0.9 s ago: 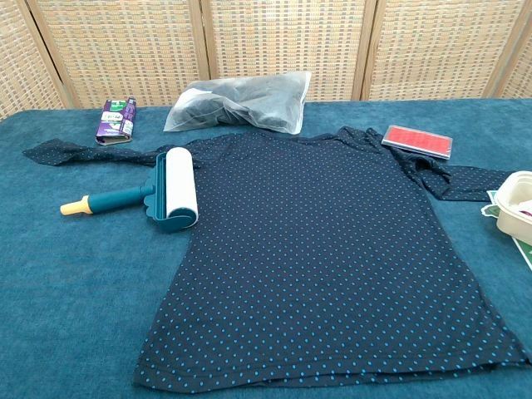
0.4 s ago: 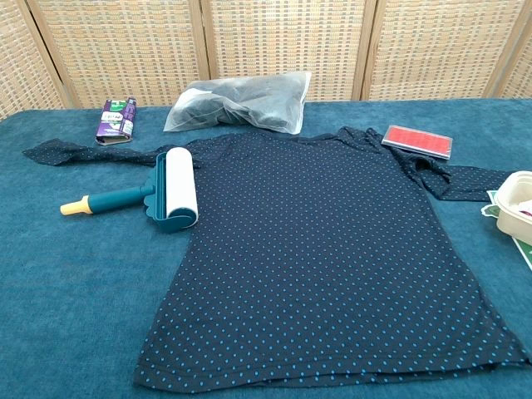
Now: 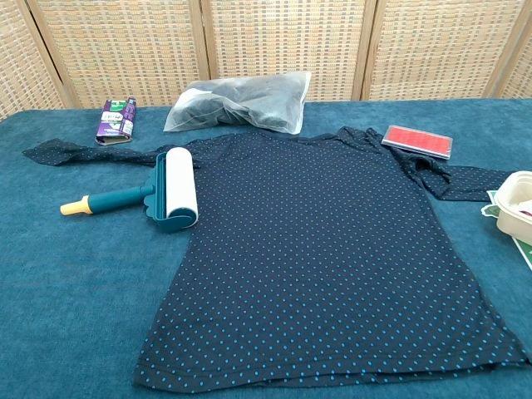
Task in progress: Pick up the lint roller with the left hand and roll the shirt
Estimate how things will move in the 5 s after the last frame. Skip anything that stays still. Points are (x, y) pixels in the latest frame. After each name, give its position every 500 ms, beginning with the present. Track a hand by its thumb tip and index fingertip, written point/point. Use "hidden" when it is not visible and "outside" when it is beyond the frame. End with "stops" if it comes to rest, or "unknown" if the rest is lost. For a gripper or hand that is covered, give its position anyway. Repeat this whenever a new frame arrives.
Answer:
teal lint roller: (153, 193) (153, 193) (153, 193) (153, 193) (153, 193) (153, 194) (156, 190) (159, 168) (178, 174) (207, 184) (249, 187)
left robot hand: outside outside (25, 185)/(44, 135) (72, 189)/(80, 165) (92, 200)/(98, 180) (100, 212)/(106, 192) (105, 210)/(111, 188) (106, 177)/(112, 157) (124, 175)/(131, 157) (153, 183)/(160, 166) (195, 192)/(203, 174)

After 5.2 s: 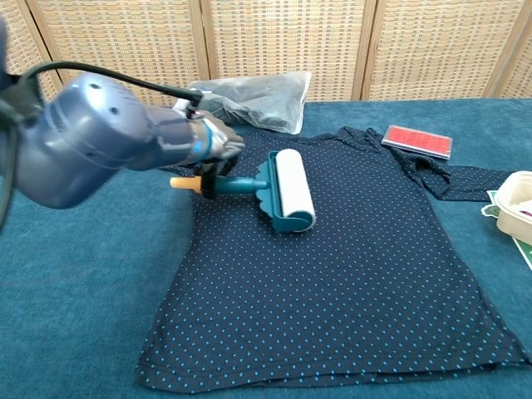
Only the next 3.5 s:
teal lint roller: (268, 189) (239, 190) (198, 188) (234, 189) (264, 191) (221, 191) (172, 187) (170, 192)
left robot hand: (214, 196)/(221, 177) (185, 192)/(194, 173) (144, 190)/(153, 171) (181, 195)/(189, 175) (210, 198)/(217, 178) (167, 195)/(175, 176) (113, 189)/(127, 164) (93, 202)/(130, 153)

